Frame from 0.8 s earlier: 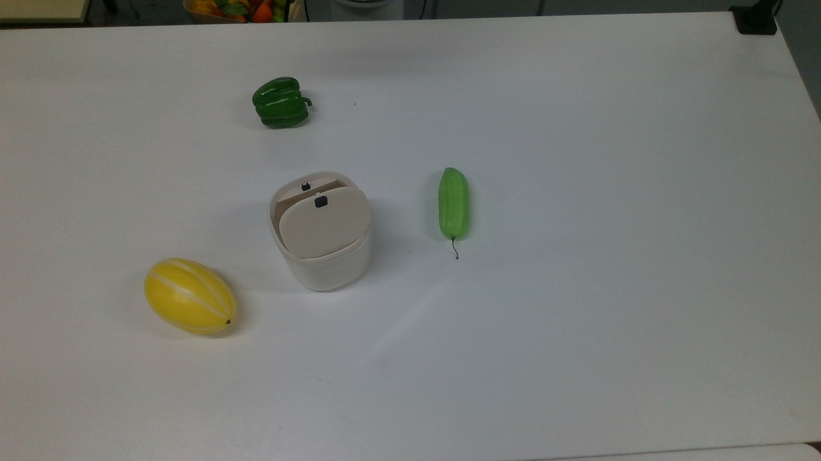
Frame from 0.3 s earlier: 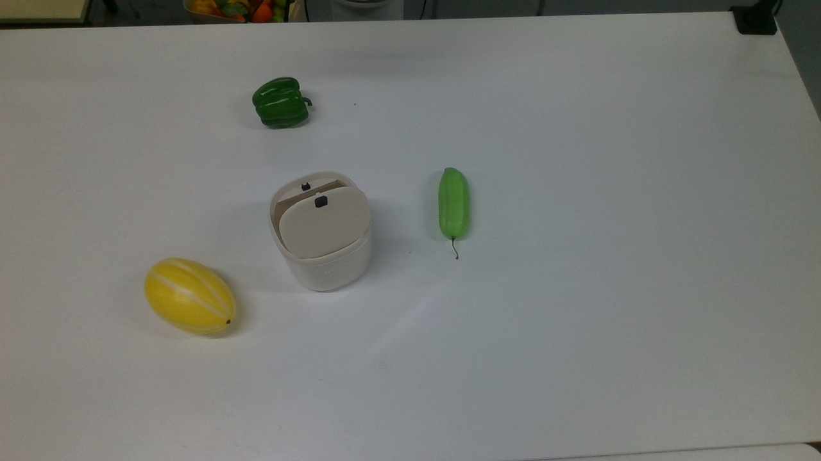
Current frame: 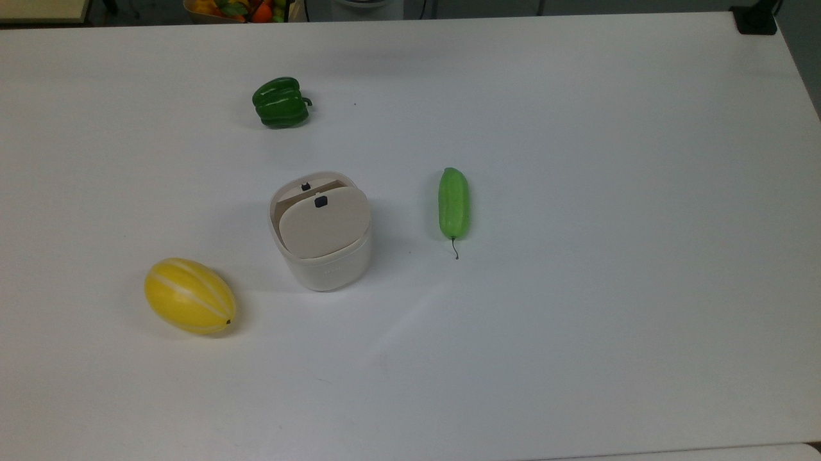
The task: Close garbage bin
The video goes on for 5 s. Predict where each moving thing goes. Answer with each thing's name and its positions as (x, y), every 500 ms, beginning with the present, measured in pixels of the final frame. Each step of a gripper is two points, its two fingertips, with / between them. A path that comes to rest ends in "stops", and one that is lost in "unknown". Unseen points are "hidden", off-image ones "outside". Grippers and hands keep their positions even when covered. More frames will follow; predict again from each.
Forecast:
gripper: outside outside outside (263, 4)/(264, 4) (274, 87)/(275, 86) (320, 167)/(320, 167) (322, 173)/(322, 173) (316, 168)/(317, 168) (315, 203)/(315, 203) (318, 203)/(319, 202) (317, 190)/(317, 190)

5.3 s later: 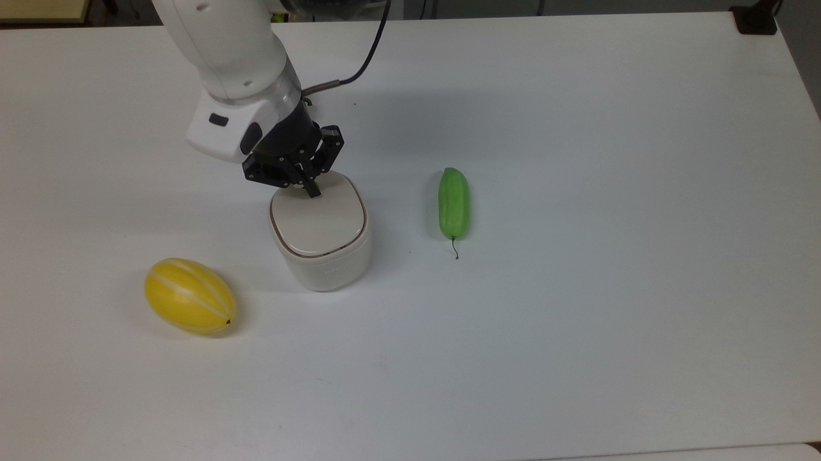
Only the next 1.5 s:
gripper: (317, 194)/(318, 194) (315, 198)/(315, 198) (303, 179)/(305, 179) (273, 69)/(291, 68)

